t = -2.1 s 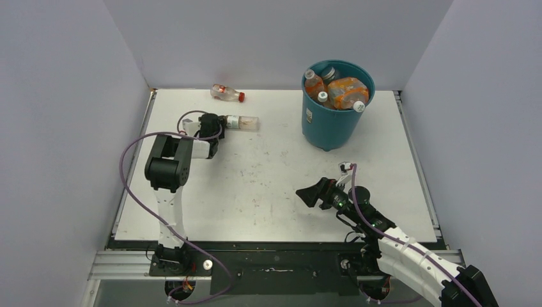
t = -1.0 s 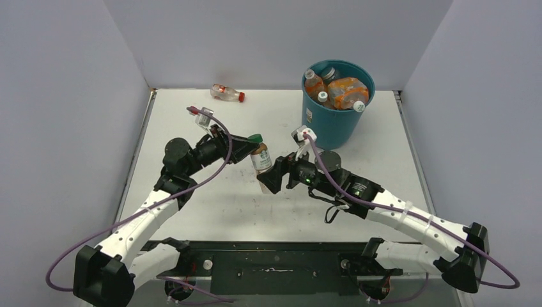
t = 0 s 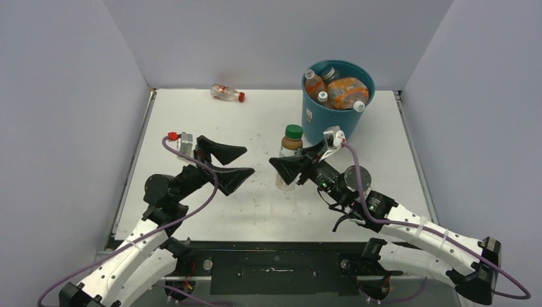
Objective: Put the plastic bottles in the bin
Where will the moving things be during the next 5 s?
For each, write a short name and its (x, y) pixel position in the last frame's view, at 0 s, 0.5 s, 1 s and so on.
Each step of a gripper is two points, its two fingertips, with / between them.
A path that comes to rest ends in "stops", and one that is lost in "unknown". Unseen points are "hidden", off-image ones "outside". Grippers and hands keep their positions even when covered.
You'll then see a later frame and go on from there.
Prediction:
green-capped plastic bottle: (289, 157) (276, 159) (269, 166) (269, 172) (269, 173) (273, 170) (350, 92) (364, 69) (352, 74) (346, 75) (345, 75)
robot's left gripper: (247, 148)/(255, 167) (260, 163)/(261, 188) (267, 174)/(267, 188) (269, 180)/(270, 187) (270, 180)/(271, 189) (269, 173)/(273, 194) (247, 154)/(259, 173) (249, 156)/(262, 173) (251, 156)/(264, 172) (252, 157)/(265, 173) (240, 153)/(257, 159)
robot's right gripper: (271, 158)/(281, 151) (256, 162)/(263, 154) (247, 171)/(254, 161) (251, 161)/(269, 144) (260, 148)/(282, 134) (267, 146)/(279, 140) (355, 70)/(371, 73) (390, 53)/(398, 60) (372, 58)/(378, 64) (360, 63)/(373, 74) (376, 43)/(396, 57)

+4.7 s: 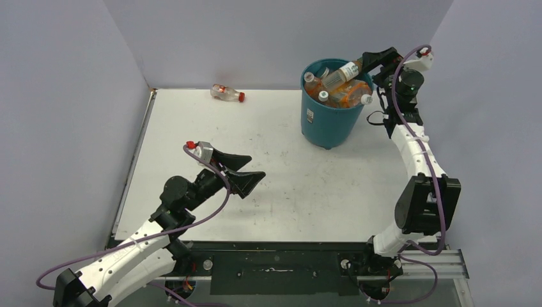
robot's left gripper: (251, 157)/(264, 171) (217, 134)/(234, 123) (213, 126)/(223, 107) (224, 108)/(230, 89) (231, 101)/(236, 84) (236, 95)/(237, 81) (237, 92)/(237, 79) (215, 95)/(216, 80) (223, 89)/(223, 75) (227, 89)/(226, 80) (214, 107)/(213, 97)
robot's right gripper: (366, 54)/(383, 67) (363, 64)/(384, 70) (343, 147)/(357, 144) (325, 177)/(338, 177) (322, 181)/(334, 181) (320, 182)/(332, 183) (318, 182)/(330, 184) stops

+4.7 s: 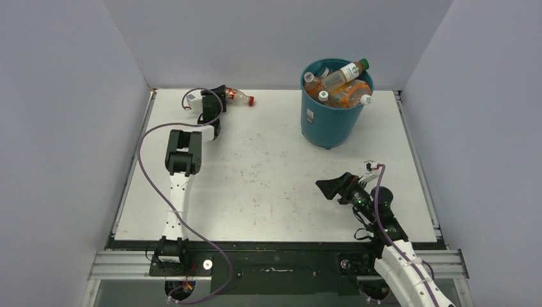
red-capped plastic bottle: (235, 96) (229, 109) (227, 123) (242, 138) (244, 139) (265, 140) (288, 150) (281, 161) (281, 164) (284, 168) (285, 170)
robot's left gripper: (224, 96)/(223, 87) (208, 100)/(205, 91) (209, 111)/(204, 106) (228, 122)/(225, 118) (227, 123)/(223, 118) (221, 118)/(233, 118) (261, 141)/(276, 174) (269, 152)/(276, 184) (276, 150)/(281, 168) (282, 157)/(288, 177) (285, 164)/(292, 183)
robot's right gripper: (317, 182)/(331, 184) (291, 197)/(305, 192) (257, 165)/(276, 159) (246, 144)/(266, 136) (242, 155)/(250, 150) (267, 143)/(276, 137) (294, 161)/(304, 154) (286, 170)/(295, 162) (280, 172)/(288, 163) (278, 164)/(300, 145) (271, 158)/(294, 141)

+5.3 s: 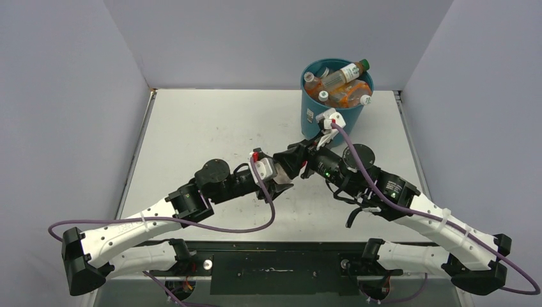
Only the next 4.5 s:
red-capped plastic bottle: (285, 170) (284, 165) (330, 112) (358, 74) (354, 78) (350, 82) (347, 85) stops
robot's left gripper: (285, 164)/(293, 182) (283, 159)/(292, 176) (259, 146)/(280, 172) (252, 149)/(274, 174) (255, 151)/(276, 176) (257, 152)/(277, 177) (258, 153)/(279, 179) (260, 154)/(280, 180) (250, 145)/(276, 163) (226, 150)/(255, 152)
robot's right gripper: (274, 154)/(287, 146) (280, 153)/(292, 147) (319, 107)/(333, 107) (364, 64)/(374, 70) (355, 70)/(364, 75) (352, 65)/(366, 73) (355, 63)/(374, 74) (359, 60)/(379, 72) (376, 55)/(398, 68) (345, 139)/(363, 142)

